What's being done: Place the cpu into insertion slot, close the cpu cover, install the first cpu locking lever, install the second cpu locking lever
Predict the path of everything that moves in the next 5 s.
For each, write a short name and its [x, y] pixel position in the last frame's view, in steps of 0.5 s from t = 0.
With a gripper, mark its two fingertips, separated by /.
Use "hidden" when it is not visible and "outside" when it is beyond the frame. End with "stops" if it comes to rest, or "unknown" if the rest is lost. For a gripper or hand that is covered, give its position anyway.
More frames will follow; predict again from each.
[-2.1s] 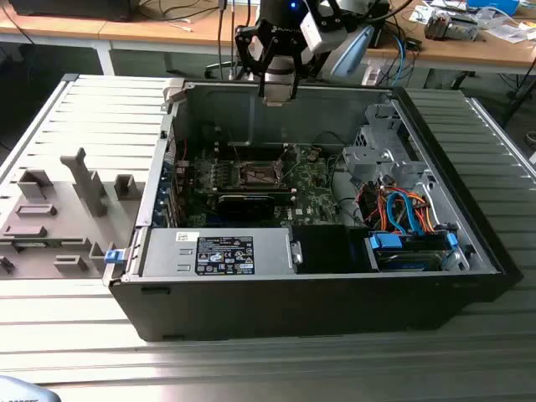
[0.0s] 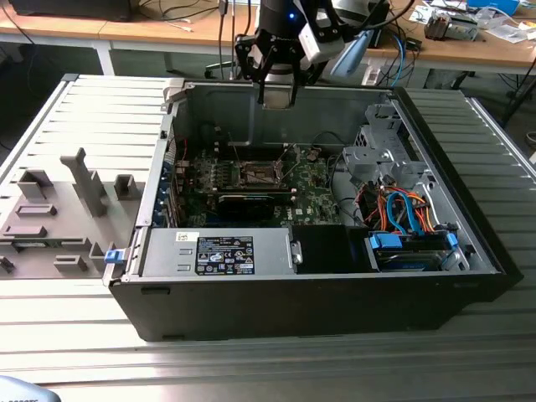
silver cpu chip: [277, 99] [277, 102] [276, 106] [275, 109] [275, 112] [274, 113] [273, 115] [272, 117] stops
gripper: [289, 106]/[263, 104] [289, 108]/[263, 107] [288, 117]/[262, 116] [287, 118]/[262, 117] [287, 119]/[262, 118] [286, 119]/[261, 118] [286, 122]/[260, 121] [284, 123]/[259, 122] stops

